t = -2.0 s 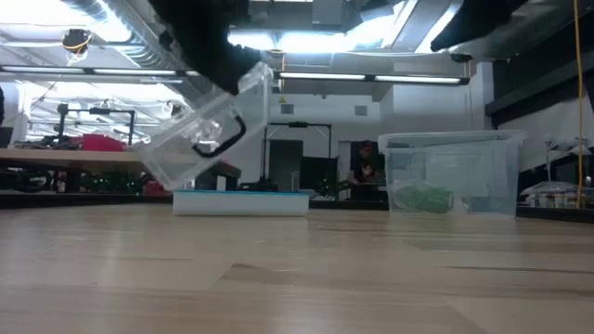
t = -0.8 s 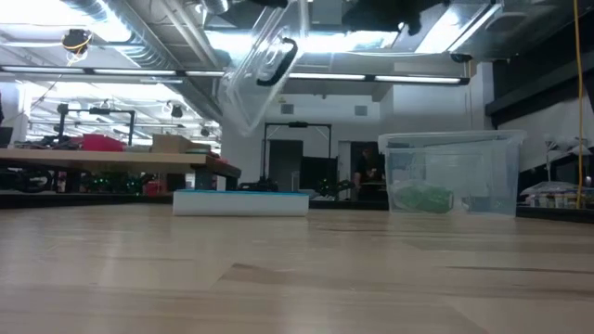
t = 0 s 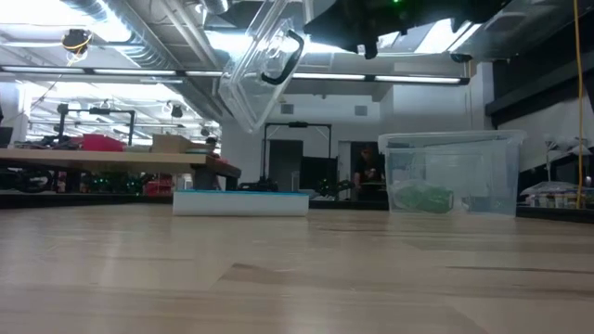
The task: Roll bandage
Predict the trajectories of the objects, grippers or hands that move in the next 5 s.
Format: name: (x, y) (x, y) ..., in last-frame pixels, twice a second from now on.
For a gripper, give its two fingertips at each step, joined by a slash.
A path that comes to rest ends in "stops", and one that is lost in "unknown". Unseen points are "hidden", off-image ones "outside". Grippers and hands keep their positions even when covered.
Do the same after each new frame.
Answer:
clear plastic lid with black handle: (265, 53) (269, 50) (276, 49) (277, 49) (301, 53) (352, 37) (405, 24) (439, 69) (454, 87) (457, 96) (461, 94)
robot's left gripper: outside outside outside outside outside outside outside (263, 14)/(274, 14) (263, 28)/(274, 28) stops
robot's right gripper: (304, 30)/(311, 39) (304, 38)/(311, 47) (301, 34)/(307, 44) (303, 35)/(304, 37) (312, 41)/(314, 43) (354, 21)/(356, 22) outside/(412, 0) (437, 52)/(437, 52) (450, 66)/(451, 66) (441, 89)/(441, 89) (442, 89)/(443, 89)

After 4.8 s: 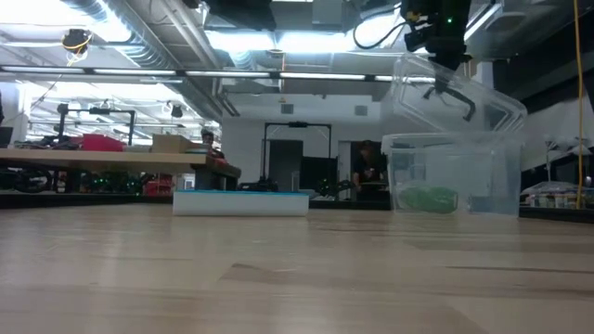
clear plastic lid with black handle: (458, 99) (465, 87) (469, 87) (467, 112) (450, 112) (433, 111) (419, 115) (407, 122) (397, 128) (393, 130) (390, 132)
clear plastic storage box: (454, 174) (456, 174) (456, 174) (456, 174) (432, 173) (408, 172) (394, 171) (387, 170) (382, 170) (386, 170) (389, 171)
green bandage roll in plastic bag: (427, 199) (431, 199) (431, 199) (431, 199) (407, 197) (383, 196) (370, 195) (364, 195) (359, 194) (363, 195) (367, 196)
robot's left gripper: (264, 28)/(275, 28) (266, 29)/(277, 29) (266, 29)/(277, 28) (266, 29)/(277, 29) (266, 29)/(277, 29) (260, 75)/(270, 75) (286, 119)/(296, 117) (300, 147)/(309, 142) (310, 141)/(318, 136) stops
robot's right gripper: (440, 91)/(441, 91) (448, 77)/(449, 77) (452, 75)/(453, 74) (451, 102)/(451, 101) (435, 106)/(435, 105) (414, 99)/(414, 98) (407, 107)/(408, 107) (385, 113)/(385, 113) (373, 117)/(374, 117) (364, 124)/(365, 124) (363, 128)/(364, 128)

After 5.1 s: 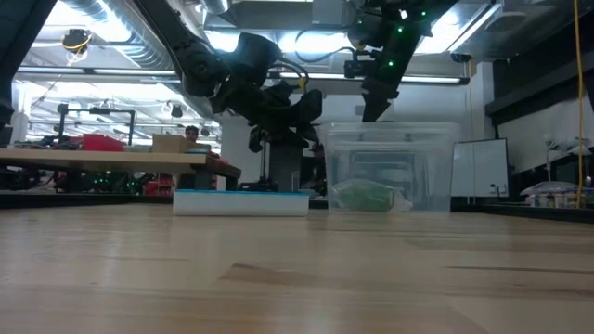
robot's left gripper: (311, 144)/(320, 139) (311, 144)/(320, 140) (303, 146)/(312, 143) (302, 146)/(311, 143) (302, 126)/(310, 123) (265, 49)/(272, 45) (193, 30)/(193, 19) (194, 65)/(190, 54) (180, 107)/(175, 98) (188, 95)/(182, 90) (201, 103)/(197, 98)
robot's right gripper: (363, 128)/(363, 127) (361, 128)/(363, 127) (369, 130)/(373, 125) (370, 118)/(372, 116) (368, 75)/(372, 76) outside outside outside/(456, 1) (436, 62)/(425, 81) (441, 99)/(430, 114) (454, 133)/(441, 144)

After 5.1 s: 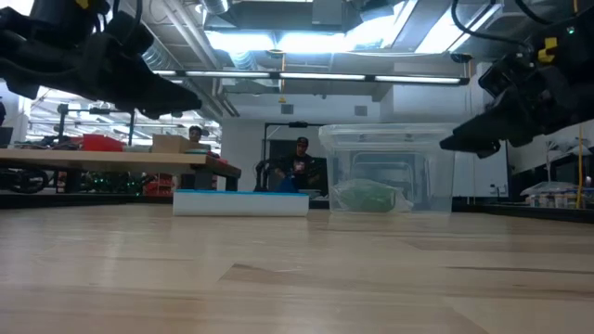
robot's left gripper: (201, 104)/(197, 99) (202, 105)/(198, 101) (194, 128)/(189, 125) (184, 149)/(177, 148) (175, 163)/(169, 161) (172, 160)/(166, 157) (156, 139)/(149, 135) (150, 121)/(143, 116) (152, 98)/(145, 91) stops
robot's right gripper: (454, 134)/(442, 145) (454, 144)/(443, 154) (447, 155)/(443, 161) (447, 169)/(449, 170) (458, 185)/(458, 185) (455, 176)/(456, 177) (449, 119)/(450, 128) (455, 84)/(455, 96) (455, 90)/(455, 102) stops

